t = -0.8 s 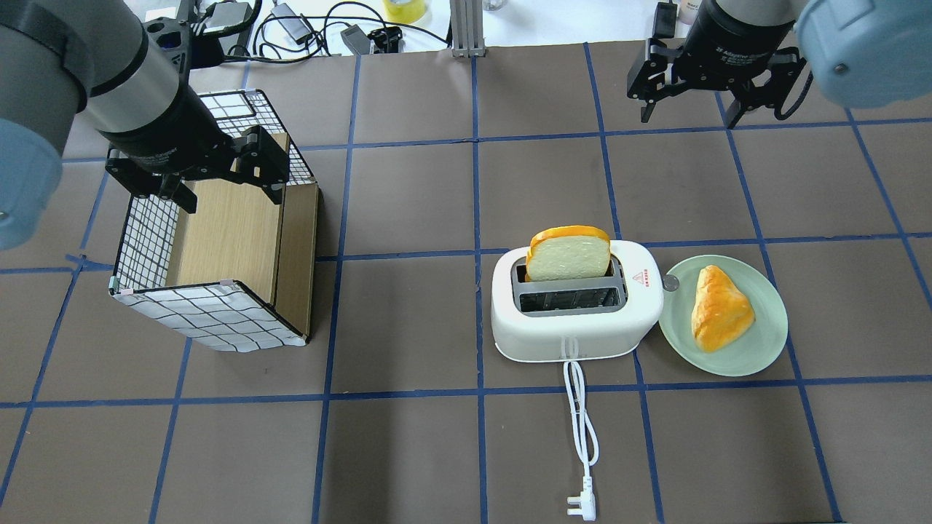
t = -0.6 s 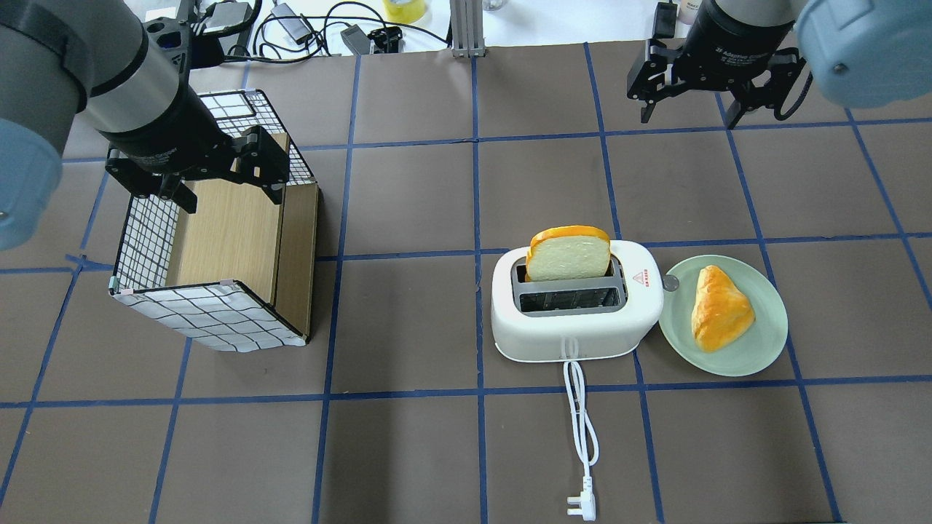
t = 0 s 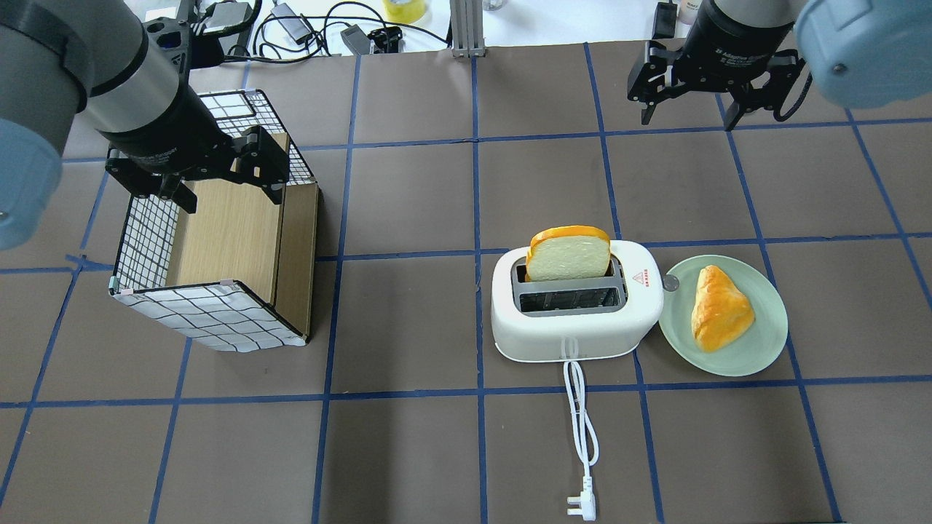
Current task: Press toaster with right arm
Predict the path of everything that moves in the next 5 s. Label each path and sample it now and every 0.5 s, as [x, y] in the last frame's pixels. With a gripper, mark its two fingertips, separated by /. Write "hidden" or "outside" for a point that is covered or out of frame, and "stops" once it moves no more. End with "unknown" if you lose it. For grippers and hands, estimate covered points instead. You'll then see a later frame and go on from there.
robot's right gripper: [649, 119]/[726, 124] [666, 145]/[705, 151] [697, 182]/[698, 182] [714, 227]/[715, 228] [685, 264]/[685, 264] [680, 267]/[680, 267] [675, 272]/[675, 273] [669, 281]/[669, 281] [666, 284]/[666, 284] [664, 293]/[664, 293] [673, 277]/[674, 277]

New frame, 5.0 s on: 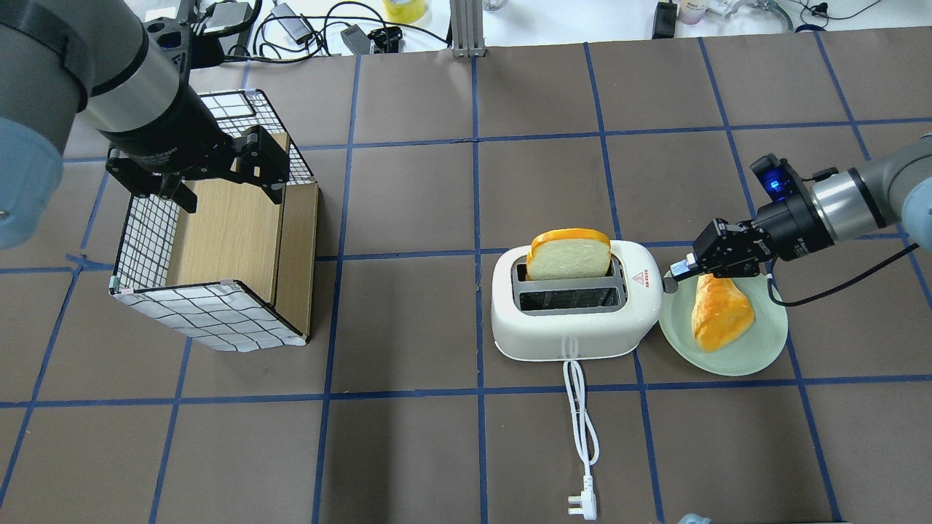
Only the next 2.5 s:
robot's right gripper: [675, 274]/[676, 274] [707, 230]/[707, 230] [708, 175]/[708, 175] [663, 173]/[663, 173] [640, 128]/[678, 133] [620, 101]/[700, 109]

